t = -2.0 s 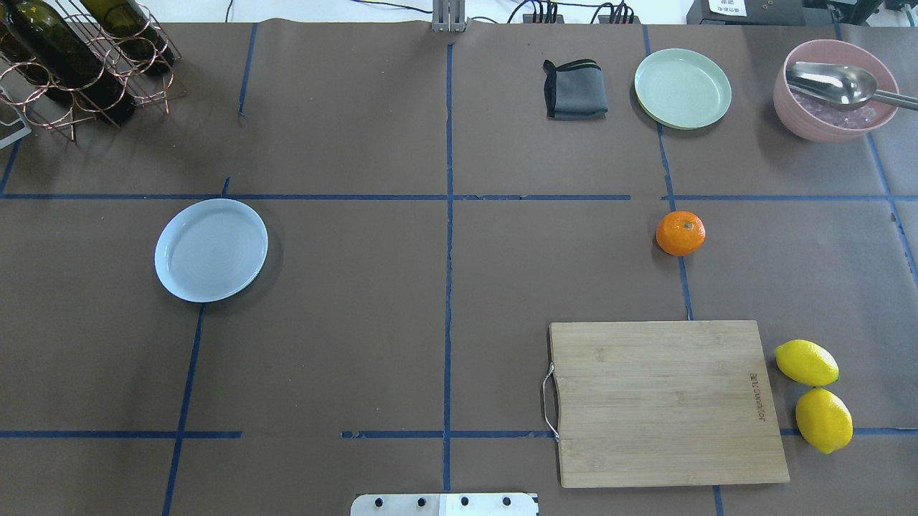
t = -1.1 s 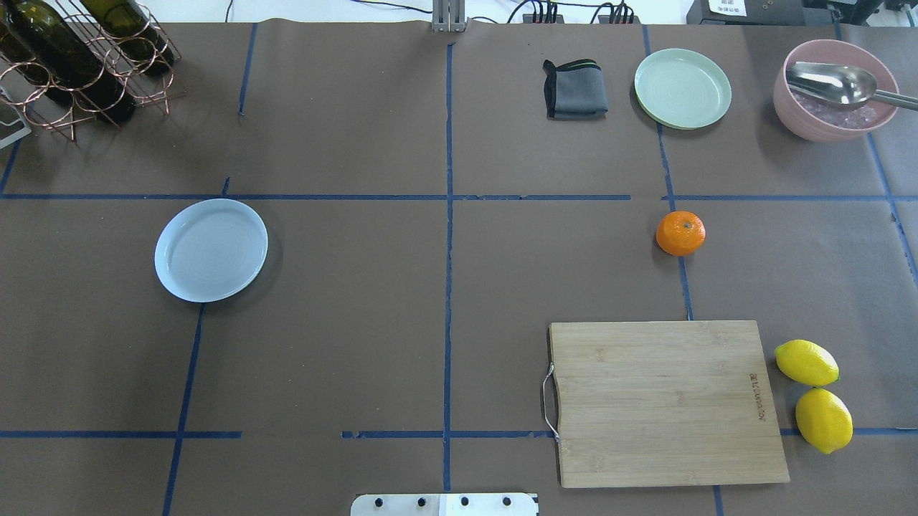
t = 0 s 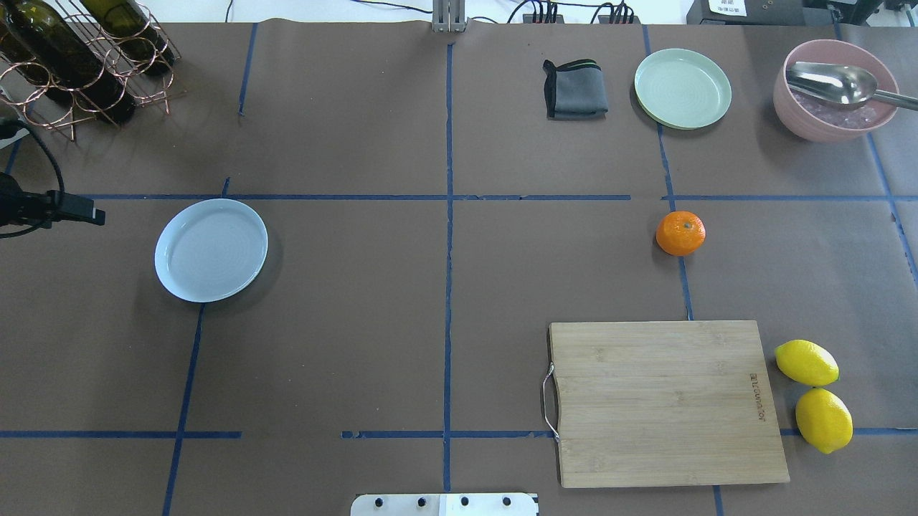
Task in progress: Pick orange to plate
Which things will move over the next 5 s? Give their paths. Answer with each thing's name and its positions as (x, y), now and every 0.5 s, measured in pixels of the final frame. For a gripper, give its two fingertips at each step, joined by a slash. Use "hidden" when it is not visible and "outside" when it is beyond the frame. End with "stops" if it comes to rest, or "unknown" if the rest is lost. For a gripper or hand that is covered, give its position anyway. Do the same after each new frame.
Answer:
light blue plate: (211, 249) (211, 249) (211, 249) (211, 250) (214, 250) (223, 233) (264, 182) (366, 214) (433, 239) (447, 254) (455, 262)
robot's left gripper: (50, 221)/(100, 218) (111, 237)/(159, 235) (142, 252)/(181, 251) (156, 255)/(179, 254) (165, 254)/(167, 254) (156, 236)/(158, 236) (208, 188)/(210, 188) (327, 225)/(329, 224) (389, 269)/(390, 269) (392, 280)/(404, 272) (353, 262)/(396, 235)
robot's right gripper: outside outside outside outside outside outside outside (888, 156)/outside (834, 172)/(890, 177) (810, 176)/(865, 181) (782, 185)/(837, 189)

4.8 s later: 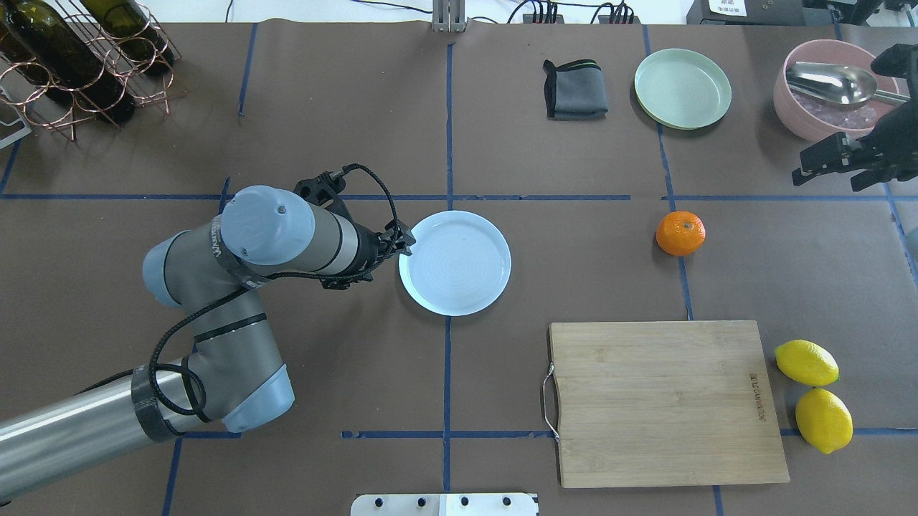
orange: (680, 232) (680, 232) (680, 232) (680, 232) (681, 233) (681, 234) (677, 232) (673, 231) (640, 217) (559, 223) (495, 242)
robot's left gripper: (373, 273)/(404, 253) (322, 246)/(371, 221) (264, 207)/(320, 189) (223, 181)/(282, 166) (214, 178)/(274, 162) (211, 179)/(271, 164) (210, 180)/(270, 164) (209, 179)/(269, 164) (166, 151)/(230, 144) (74, 119)/(142, 125) outside/(23, 120)
robot's right gripper: (797, 180)/(852, 185) (745, 195)/(800, 199) (688, 218)/(742, 219) (667, 228)/(720, 227) (658, 231)/(709, 230) (656, 237)/(707, 235) (649, 236)/(699, 233) (649, 233)/(691, 230) (621, 217)/(663, 215) (529, 222)/(575, 220) (454, 245)/(498, 241)

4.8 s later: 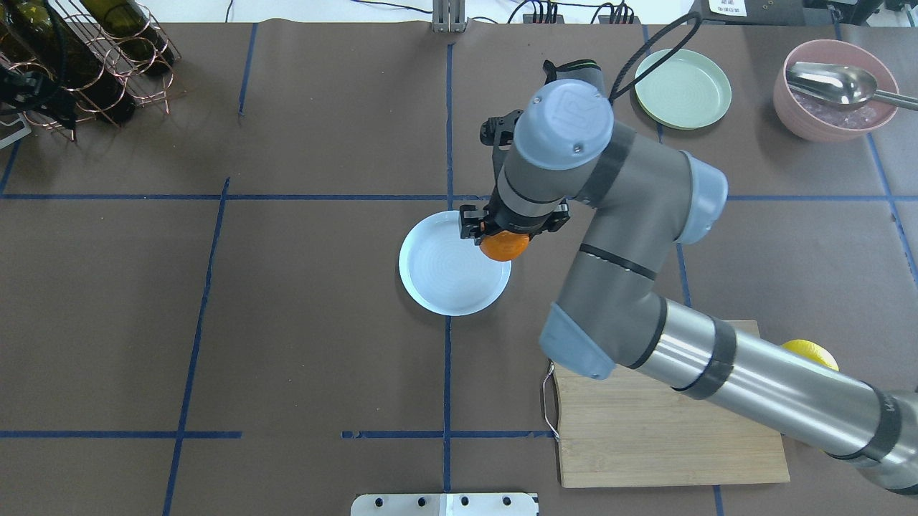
orange: (503, 239) (484, 244) (464, 250) (453, 252) stops
robot's left gripper: (1, 108)/(71, 121) outside outside outside outside outside outside outside outside outside outside
robot's right gripper: (481, 238)/(526, 234) (438, 250)/(480, 246) (428, 252)/(478, 247) (435, 211)/(491, 208) (582, 147)/(643, 140) (751, 126)/(810, 114) (893, 153)/outside outside outside outside outside

